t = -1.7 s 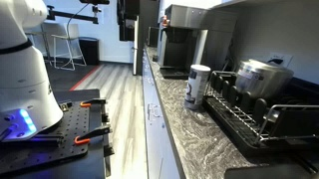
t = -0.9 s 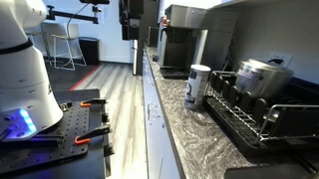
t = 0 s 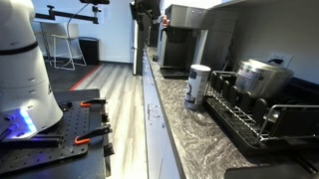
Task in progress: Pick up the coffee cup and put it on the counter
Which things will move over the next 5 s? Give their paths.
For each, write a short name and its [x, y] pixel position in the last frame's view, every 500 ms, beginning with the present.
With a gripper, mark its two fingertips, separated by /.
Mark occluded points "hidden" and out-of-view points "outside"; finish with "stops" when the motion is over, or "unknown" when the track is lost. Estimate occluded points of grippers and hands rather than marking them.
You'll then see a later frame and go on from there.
gripper: [156, 31]/[144, 31] [156, 31]/[143, 31] [155, 26]/[143, 28] [149, 27]/[137, 28] [147, 31]/[136, 32] [146, 33]/[135, 33] [145, 32]/[135, 33] [148, 31]/[139, 33] [152, 34]/[143, 36] stops

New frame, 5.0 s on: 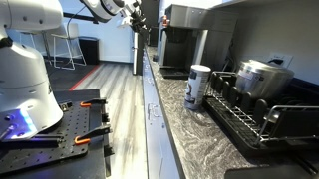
gripper: [152, 34]/[143, 36] [152, 34]/[143, 36] [152, 34]/[144, 35] [153, 33]/[146, 35] [158, 32]/[151, 34] [163, 32]/[156, 34] [165, 33]/[160, 34] [165, 34]/[163, 34] [165, 35]/[163, 35] stops

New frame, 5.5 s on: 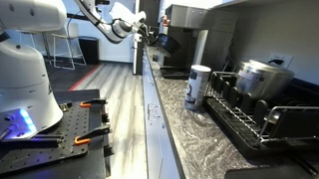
black coffee filter basket: [168, 45] [167, 48] [167, 51] [167, 54] [169, 56] [167, 59] [166, 61] [163, 62] [162, 66] [164, 72] [166, 77]
gripper: [158, 40]/[156, 40] [162, 43]/[159, 43] [162, 44]/[160, 44] [162, 47]/[160, 47] [163, 48]/[161, 48] [160, 52]/[158, 52] [160, 53]/[158, 52] [159, 53]/[158, 52] [159, 56]/[158, 55] [161, 61]/[161, 60] [167, 64]/[166, 63]

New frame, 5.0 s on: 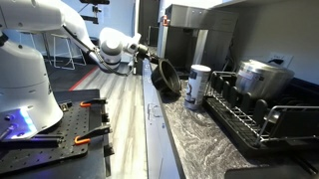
black coffee filter basket: [166, 77] [171, 75] [174, 76] [175, 74] [176, 71] [179, 71] [180, 78] [179, 80] [178, 81] stops
gripper: [167, 64]/[166, 63] [171, 63]/[171, 62] [174, 65]/[173, 64] [176, 63]/[175, 62] [177, 61]/[176, 60] [180, 62]/[179, 61] [180, 71]/[179, 70] [178, 72]/[176, 72] [171, 80]/[170, 79] [170, 80]/[166, 78] [167, 80]/[163, 77]

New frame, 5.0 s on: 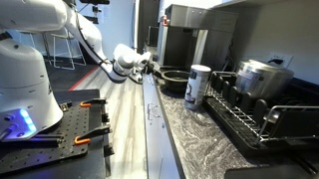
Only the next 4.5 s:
gripper: [167, 80]/[163, 77] [159, 77]/[155, 74] [149, 77]/[143, 75] [152, 81]/[145, 79] [153, 83]/[144, 80] [151, 81]/[141, 78] [149, 72]/[139, 70] [151, 64]/[141, 63] [156, 60]/[146, 59] [163, 47]/[153, 46]

